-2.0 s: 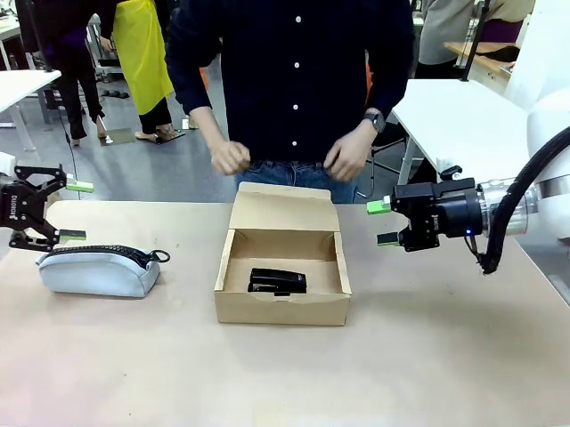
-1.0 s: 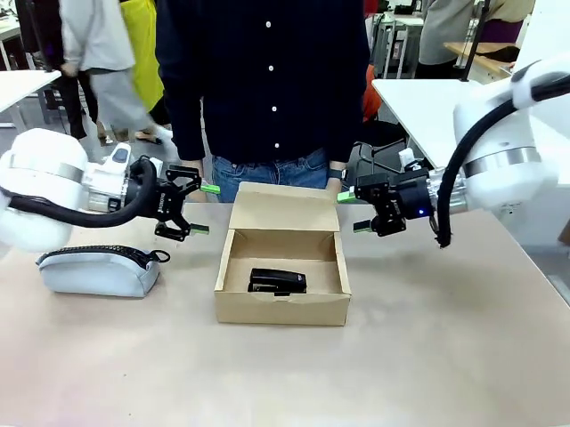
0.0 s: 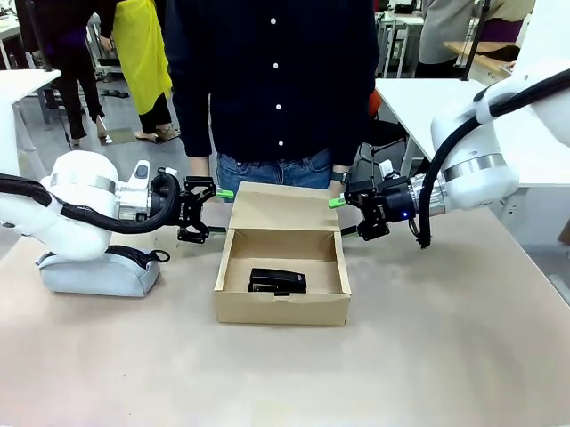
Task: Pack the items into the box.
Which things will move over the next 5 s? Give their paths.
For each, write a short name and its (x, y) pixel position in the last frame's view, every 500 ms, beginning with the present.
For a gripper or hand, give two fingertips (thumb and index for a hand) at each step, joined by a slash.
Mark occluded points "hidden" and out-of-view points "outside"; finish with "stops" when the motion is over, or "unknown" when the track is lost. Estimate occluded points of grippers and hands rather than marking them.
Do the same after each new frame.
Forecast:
brown cardboard box with hinged lid: (283, 260) (283, 260) (283, 260) (284, 251) (284, 237) (284, 240) (284, 245) (283, 249) (283, 258) (282, 270) (283, 278)
hand on the left: (214, 205)/(209, 217) (231, 202)/(227, 215) (245, 199)/(242, 212) (250, 197)/(246, 212) (252, 198)/(249, 212) (253, 199)/(250, 213) (254, 200)/(250, 213) (254, 201)/(250, 214) (256, 202)/(251, 215) stops
hand on the right: (326, 206)/(329, 218) (338, 206)/(341, 218) (348, 206)/(352, 219) stops
robot's left gripper: (234, 198)/(227, 230) (243, 196)/(241, 228) (248, 194)/(249, 226) (248, 180)/(252, 212) (248, 178)/(253, 206) (246, 179)/(251, 207) (247, 178)/(252, 204) (247, 182)/(254, 192) (240, 203)/(249, 204) (231, 231)/(243, 224) (176, 238)/(193, 223)
robot's right gripper: (341, 234)/(329, 207) (337, 231)/(328, 202) (330, 227)/(324, 199) (327, 214)/(324, 187) (328, 213)/(329, 191) (329, 215)/(330, 193) (329, 211)/(330, 192) (330, 199)/(334, 194) (328, 204)/(334, 214) (340, 216)/(346, 231) (384, 214)/(387, 228)

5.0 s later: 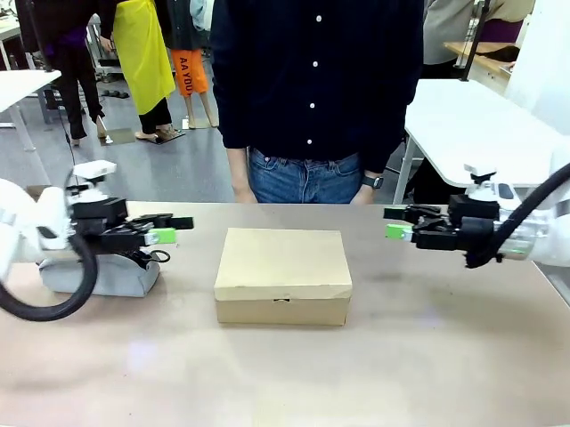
hand on the left: (257, 205)/(252, 216) (257, 205)/(252, 216) (257, 205)/(252, 216) (257, 205)/(251, 216) (256, 205)/(251, 216) (256, 205)/(250, 216) (254, 204)/(249, 216) (253, 204)/(248, 216) (251, 204)/(246, 215) (255, 189)/(255, 200) (263, 184)/(257, 207)
hand on the right: (350, 206)/(355, 218) (350, 206)/(355, 218) (349, 205)/(354, 217) (348, 204)/(353, 216) (346, 204)/(352, 216) (345, 204)/(351, 216) (343, 204)/(350, 216) (342, 204)/(348, 216) (341, 204)/(347, 216) (330, 183)/(326, 193) (342, 208)/(332, 231)
robot's left gripper: (176, 238)/(193, 223) (168, 230)/(186, 210) (232, 257)/(243, 228) (255, 287)/(262, 256) (249, 271)/(256, 243) (206, 236)/(216, 219) (121, 208)/(131, 217) (42, 192)/(53, 208) (49, 192)/(61, 208) stops
robot's right gripper: (384, 214)/(387, 228) (383, 201)/(384, 215) (324, 216)/(323, 242) (314, 239)/(312, 266) (320, 231)/(318, 257) (366, 211)/(364, 218) (445, 213)/(450, 203) (507, 233)/(516, 216) stops

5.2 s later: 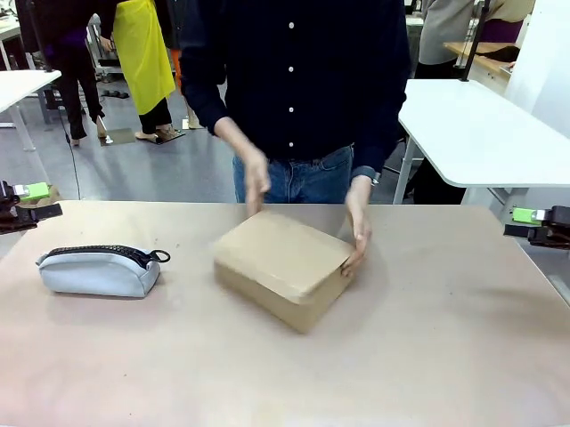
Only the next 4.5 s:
brown cardboard box with hinged lid: (285, 269) (288, 263) (292, 258) (294, 254) (295, 252) (295, 254) stops
hand on the left: (266, 188)/(255, 219) (267, 191)/(247, 224) (268, 195)/(240, 229) (266, 198)/(240, 226) (259, 199)/(254, 211) (254, 206)/(253, 219) (259, 211)/(253, 223) (248, 209)/(243, 222) (237, 207)/(232, 220) (226, 206)/(222, 219)
hand on the right: (354, 234)/(345, 266) (341, 221)/(349, 254) (328, 209)/(353, 241) (325, 203)/(351, 233) (336, 206)/(338, 230) (330, 212)/(338, 230) (328, 213)/(339, 230) (329, 211)/(338, 227) (330, 209)/(337, 223) (331, 206)/(336, 219)

